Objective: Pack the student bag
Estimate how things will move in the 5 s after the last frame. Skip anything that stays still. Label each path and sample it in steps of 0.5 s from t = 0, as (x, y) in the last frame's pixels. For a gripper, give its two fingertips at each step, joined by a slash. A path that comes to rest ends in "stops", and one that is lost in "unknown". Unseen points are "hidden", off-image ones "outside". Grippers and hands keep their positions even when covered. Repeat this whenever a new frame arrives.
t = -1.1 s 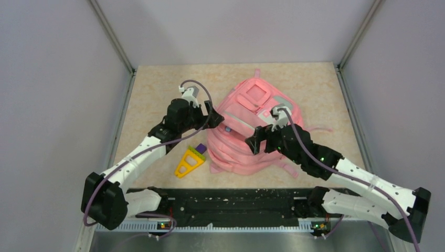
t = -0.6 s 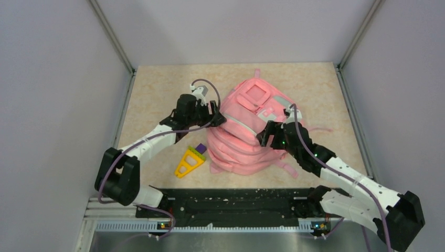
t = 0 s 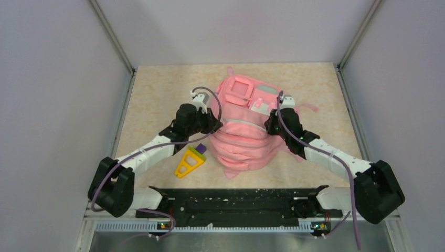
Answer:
pink backpack: (249, 123) (242, 121) (241, 121) (241, 121) (241, 121) (239, 121) (232, 120) stops
robot's left gripper: (221, 124)/(223, 125) (225, 137)/(234, 140) (217, 128)/(230, 137) (215, 132)/(225, 143) (216, 129)/(223, 137) (221, 134)/(221, 134) (229, 147)/(229, 147) (246, 150)/(246, 151) (224, 145)/(235, 147) (214, 136)/(225, 134) (215, 133)/(218, 132)
robot's right gripper: (265, 123)/(266, 123) (257, 105)/(264, 104) (260, 116)/(277, 112) (259, 130)/(274, 128) (259, 131)/(274, 130) (259, 130)/(272, 130) (260, 127)/(266, 127) (260, 126)/(268, 128) (251, 141)/(264, 137) (234, 149)/(245, 144) (242, 145)/(243, 145)

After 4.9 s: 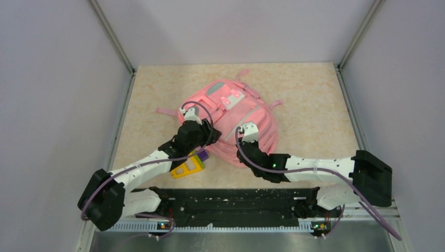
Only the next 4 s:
pink backpack: (228, 123) (234, 117) (235, 113) (234, 113) (233, 115) (231, 118) (224, 119) stops
robot's left gripper: (213, 134)/(220, 132) (217, 125)/(217, 125) (210, 112)/(218, 113) (233, 115)/(246, 127) (251, 118)/(254, 122) (245, 127)/(245, 127) (239, 127)/(239, 127) (223, 119)/(238, 130) (170, 103)/(190, 102)
robot's right gripper: (240, 145)/(242, 144) (252, 134)/(252, 134) (264, 118)/(265, 118) (262, 120)/(263, 120) (263, 122)/(263, 121) (265, 119)/(265, 119) (256, 113)/(257, 113) (259, 106)/(275, 99) (289, 99)/(311, 99)

